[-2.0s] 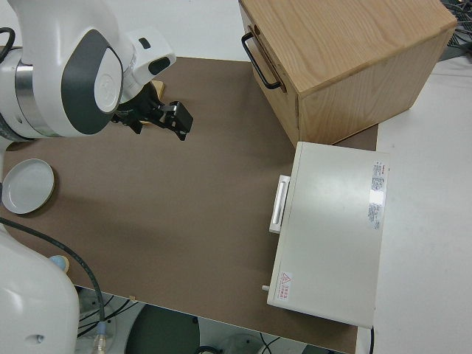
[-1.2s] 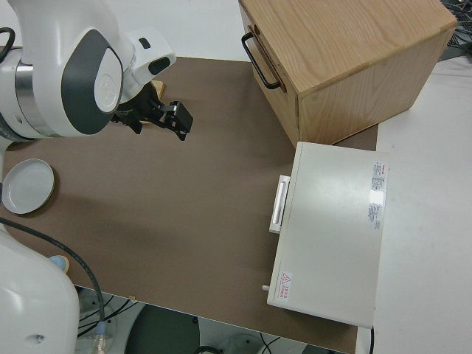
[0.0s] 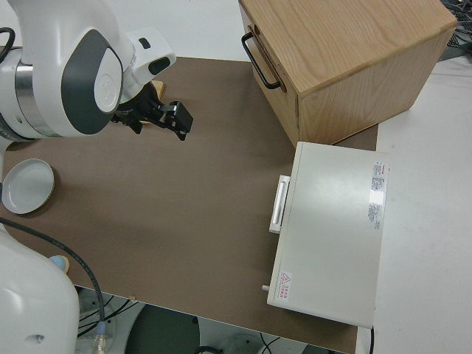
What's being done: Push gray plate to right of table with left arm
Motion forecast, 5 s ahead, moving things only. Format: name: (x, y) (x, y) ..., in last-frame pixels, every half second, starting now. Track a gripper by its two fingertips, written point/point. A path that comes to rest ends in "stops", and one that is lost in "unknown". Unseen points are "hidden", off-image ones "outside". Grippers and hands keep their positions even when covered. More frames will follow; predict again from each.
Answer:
gray plate: (28, 186) (28, 186) (28, 186) (28, 186) (28, 186) (28, 186) (27, 187) (27, 188) (31, 191) (47, 195) (63, 199)
left gripper: outside outside outside outside outside (8, 192)/(6, 196) (8, 192)/(7, 195) (9, 192)/(8, 194) (12, 192)/(11, 194) (28, 196)/(26, 199) (43, 201)/(42, 203)

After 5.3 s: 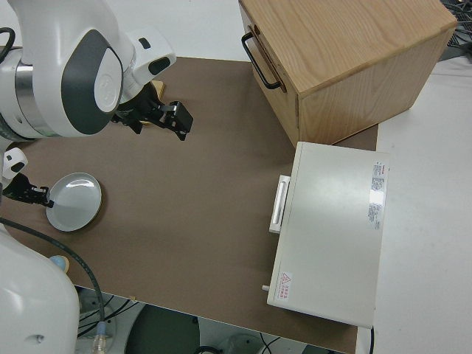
gray plate: (74, 201) (92, 205) (110, 209) (127, 213) (135, 215) (143, 216) (148, 218) stops
left gripper: (53, 204)/(52, 206) (70, 208)/(69, 210) (87, 213)/(86, 215) (104, 217)/(102, 219) (114, 218)/(112, 220) (124, 219)/(121, 221) (123, 214)/(116, 216) (90, 192)/(74, 195) (57, 171)/(32, 174) (39, 159)/(10, 163) outside

